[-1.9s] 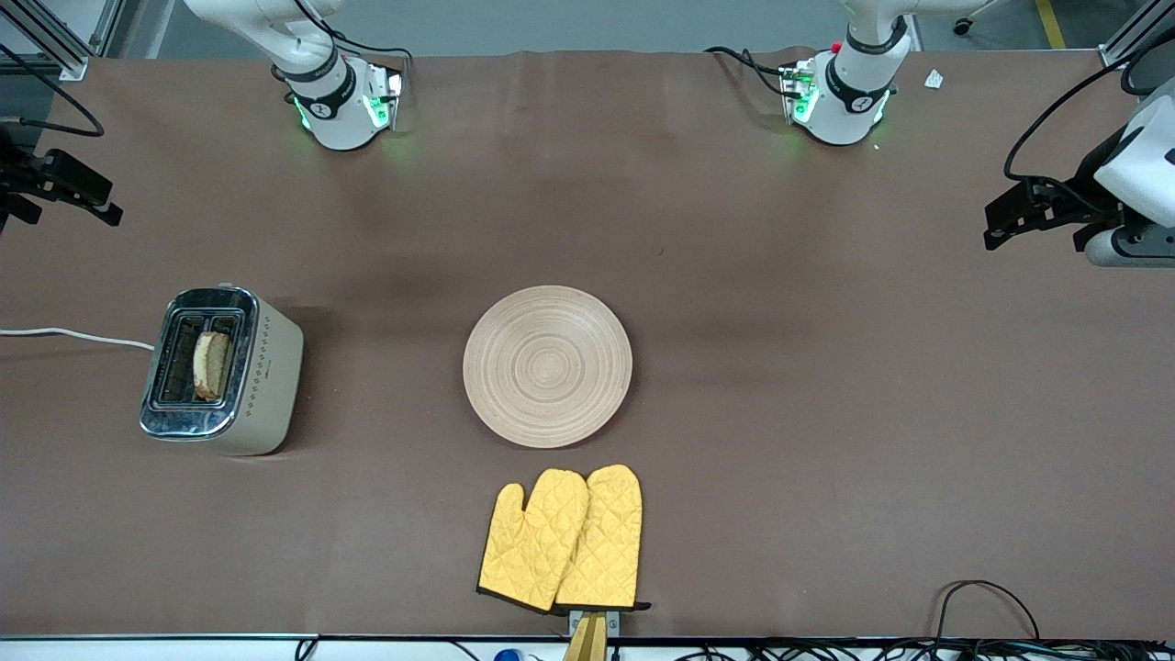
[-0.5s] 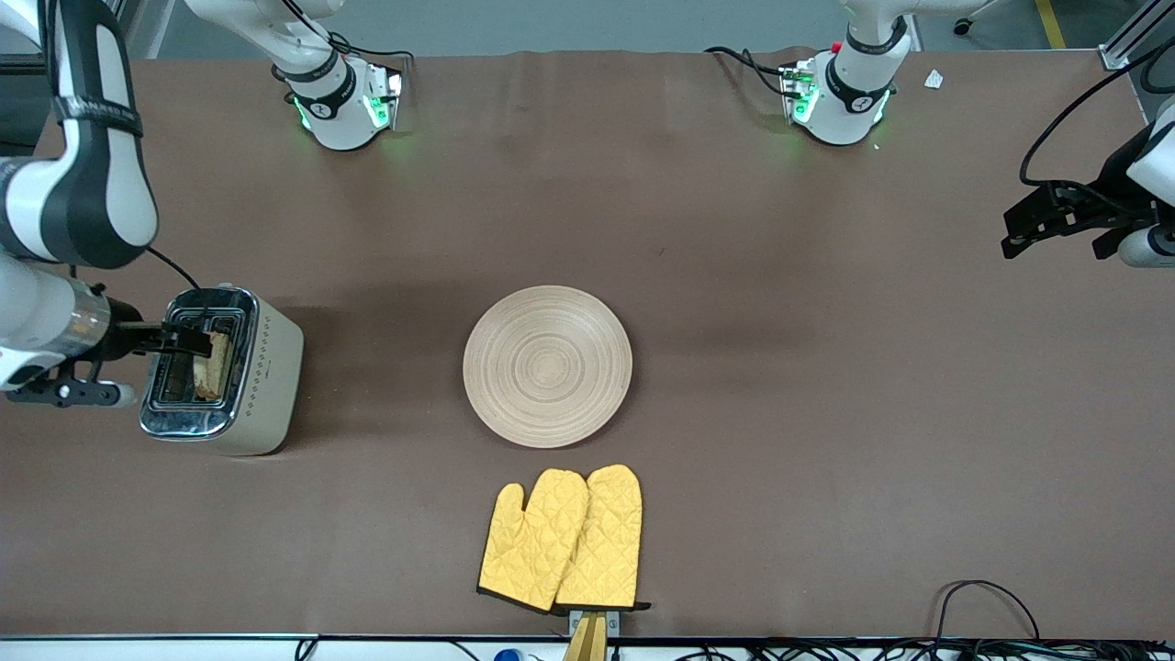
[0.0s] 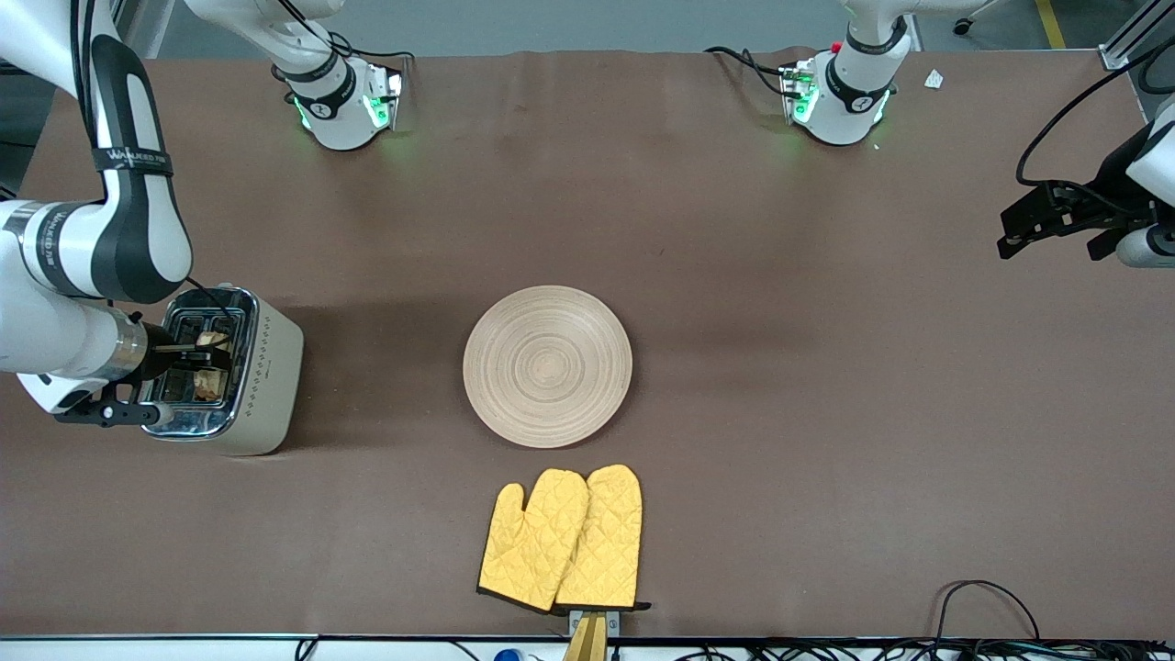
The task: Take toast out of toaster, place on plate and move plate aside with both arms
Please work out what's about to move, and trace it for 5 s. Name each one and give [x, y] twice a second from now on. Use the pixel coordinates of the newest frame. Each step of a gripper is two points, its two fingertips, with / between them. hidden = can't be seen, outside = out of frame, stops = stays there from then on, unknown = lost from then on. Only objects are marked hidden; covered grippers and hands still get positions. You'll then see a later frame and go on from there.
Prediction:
slice of toast: [211, 365] [211, 365] [204, 364] hidden hidden hidden [512, 375] [518, 378] [549, 389] stops
robot's left gripper: [1004, 252]/[1086, 253] [1001, 268]/[1082, 270] [999, 275]/[1080, 277] [992, 285]/[1072, 286] [990, 290]/[1069, 292] [945, 307]/[1010, 311] [854, 344]/[895, 349] [805, 374]/[829, 385] [723, 394]/[739, 402] [669, 399]/[685, 405] [646, 389]/[656, 394]
robot's right gripper: [181, 363]/[223, 365] [203, 365]/[211, 365] [185, 356]/[191, 356] [186, 331]/[195, 330] [351, 333]/[361, 333] [457, 357]/[465, 359] [503, 351]/[511, 354] [491, 347]/[527, 360] [469, 355]/[521, 374] [350, 371]/[411, 384] [226, 328]/[291, 335]

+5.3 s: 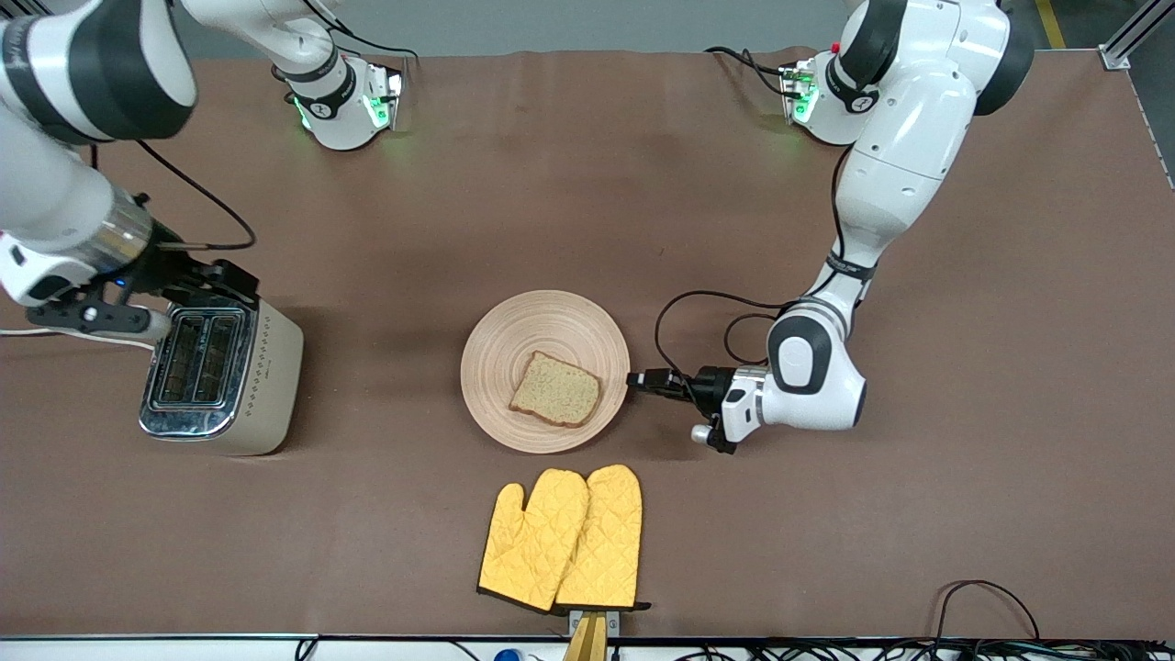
slice of toast: [554, 391] [554, 391] [554, 391] [553, 403] [597, 432] [752, 468] [846, 440] [864, 423] [873, 415] stops
round wooden plate: [545, 371] [545, 371] [544, 372] [543, 383] [581, 414] [731, 451] [824, 422] [845, 406] [856, 398] stops
robot's left gripper: [625, 378]/[634, 383] [619, 372]/[628, 377] [615, 371]/[618, 373] [615, 380]/[617, 382] [659, 399]/[662, 400] [812, 428]/[813, 428] [906, 399]/[906, 400] [927, 381]/[927, 381] [929, 382]/[930, 383] [967, 400]/[976, 407] [997, 395]/[1032, 405]
robot's right gripper: [185, 299]/[250, 304] [128, 274]/[194, 275] [82, 242]/[153, 242] [51, 226]/[126, 227] [30, 227]/[106, 230] [33, 224]/[111, 228] stops

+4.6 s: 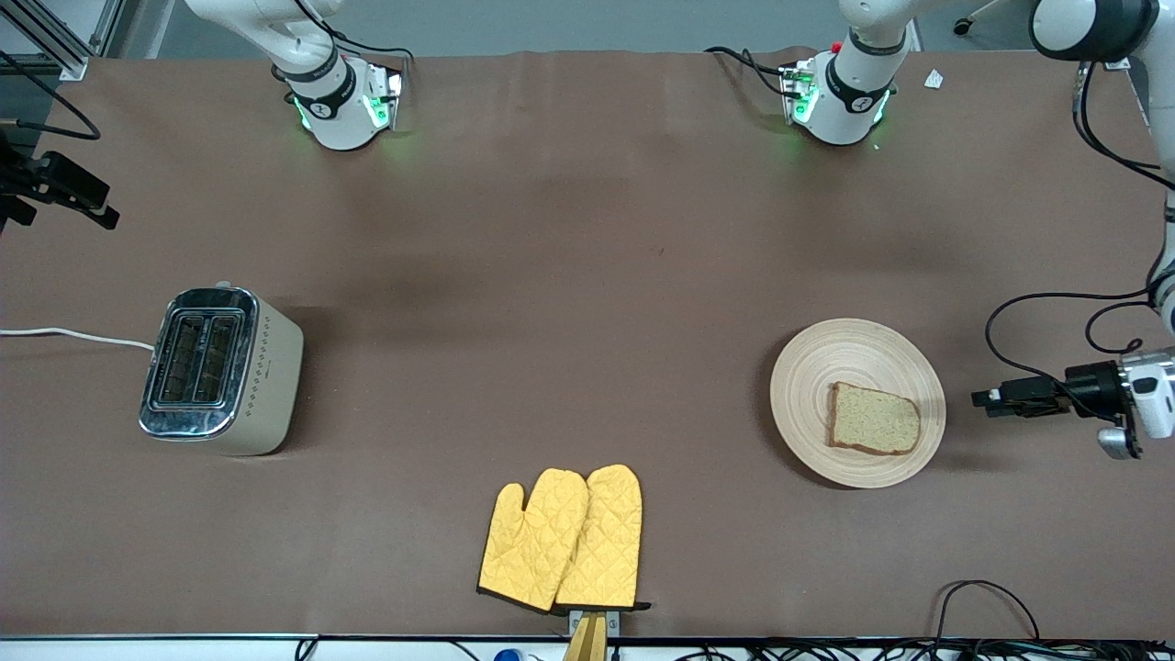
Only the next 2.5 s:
robot's left gripper: [974, 402]/[986, 411] [998, 390]/[1036, 399] [955, 341]/[1022, 343] [991, 267]/[1075, 268] [995, 217]/[1076, 216] [989, 206]/[1069, 206]

